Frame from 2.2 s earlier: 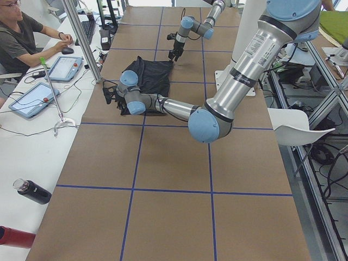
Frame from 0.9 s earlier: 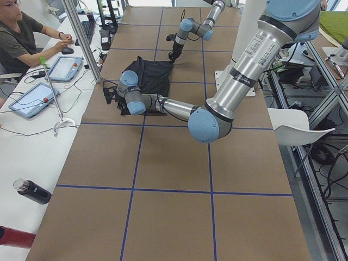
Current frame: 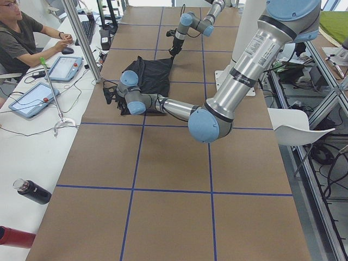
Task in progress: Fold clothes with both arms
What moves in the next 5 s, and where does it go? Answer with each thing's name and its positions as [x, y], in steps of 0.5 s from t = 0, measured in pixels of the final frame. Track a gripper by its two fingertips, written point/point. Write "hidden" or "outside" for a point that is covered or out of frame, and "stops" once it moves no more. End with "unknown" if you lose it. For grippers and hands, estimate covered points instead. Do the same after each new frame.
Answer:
black garment: [148, 86] [158, 81] [167, 77] [173, 76] [178, 75] [182, 74] stops
robot's left gripper: [119, 107]/[117, 102] [119, 106]/[117, 101] [120, 103]/[118, 97] [125, 98]/[123, 92] [132, 95]/[130, 88] [153, 93]/[150, 86] [168, 98]/[164, 91] [175, 102]/[171, 95] [177, 103]/[173, 97] [178, 104]/[174, 98] [180, 105]/[175, 99]
robot's right gripper: [173, 58]/[173, 58] [186, 50]/[186, 50] [205, 52]/[205, 52] [220, 52]/[220, 52] [218, 51]/[221, 46] [206, 48]/[211, 44] [195, 50]/[201, 46] [192, 51]/[198, 48] stops

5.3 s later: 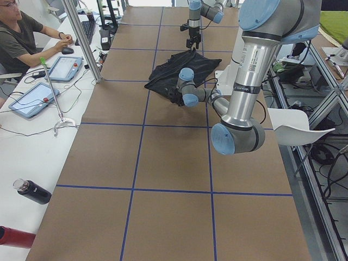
black garment: [182, 74] [181, 74] [181, 74] [173, 78] [163, 81] [160, 83] stops
robot's left gripper: [180, 105]/[176, 100] [178, 101]/[178, 101] [168, 99]/[168, 98] [135, 96]/[135, 96] [119, 91]/[119, 90] [118, 92]/[118, 86] [124, 98]/[123, 85] stops
robot's right gripper: [191, 53]/[197, 49] [190, 53]/[197, 49] [190, 52]/[196, 48] [188, 51]/[195, 48] [185, 50]/[192, 47] [182, 55]/[189, 52] [186, 63]/[192, 60] [188, 68]/[195, 65] [188, 70]/[194, 67] stops

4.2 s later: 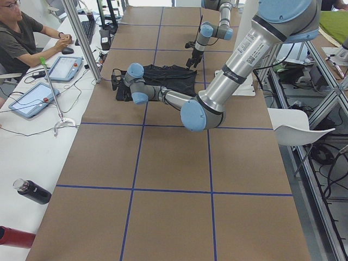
robot's left gripper: [125, 99]/[124, 86] [125, 99]/[123, 86] [125, 99]/[123, 87] [125, 99]/[123, 87] [125, 100]/[124, 87] [125, 100]/[124, 87] [125, 100]/[124, 87] [130, 99]/[128, 86] [155, 92]/[150, 79] [187, 93]/[180, 82] [200, 95]/[194, 85]
robot's right gripper: [188, 71]/[195, 68] [189, 71]/[195, 69] [189, 72]/[195, 69] [189, 72]/[195, 69] [189, 72]/[194, 70] [189, 73]/[194, 70] [191, 72]/[191, 72] [192, 68]/[192, 68] [194, 64]/[194, 64] [196, 63]/[196, 63] [196, 63]/[197, 63]

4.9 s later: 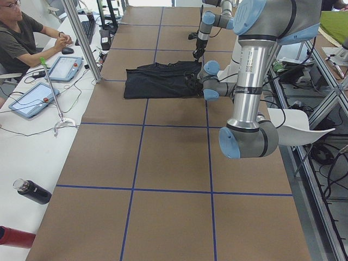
black garment: [163, 81] [163, 81] [163, 81] [163, 81] [164, 80] [167, 79] [172, 77] [175, 76] [171, 77] [167, 78] [165, 79]
robot's left gripper: [198, 95]/[192, 85] [205, 96]/[200, 88] [205, 96]/[201, 89] [204, 96]/[200, 89] [200, 90]/[200, 90] [204, 85]/[203, 85] [209, 76]/[209, 76] [206, 67]/[205, 67] [187, 69]/[186, 69] [170, 74]/[170, 73] [159, 78]/[159, 78]
robot's right gripper: [196, 63]/[196, 63] [196, 63]/[197, 63] [196, 63]/[197, 63] [196, 63]/[197, 63] [197, 63]/[197, 63] [198, 59]/[199, 59] [204, 53]/[204, 53] [202, 46]/[202, 46] [185, 46]/[185, 46] [173, 49]/[173, 49] [163, 54]/[164, 54]

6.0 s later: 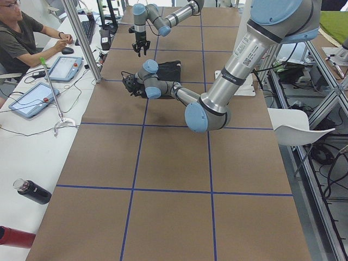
robot's left gripper: [131, 94]/[128, 89] [130, 92]/[126, 85] [134, 103]/[135, 90] [130, 134]/[138, 121] [127, 170]/[138, 156] [134, 176]/[145, 160] [131, 175]/[140, 158] [132, 175]/[141, 157] [137, 175]/[145, 157] [139, 173]/[146, 156] [140, 172]/[146, 154]
robot's right gripper: [141, 57]/[146, 55] [139, 52]/[148, 49] [146, 38]/[153, 35] [154, 23]/[157, 19] [165, 13]/[166, 9] [170, 8]/[170, 3] [173, 6]/[172, 1] stops

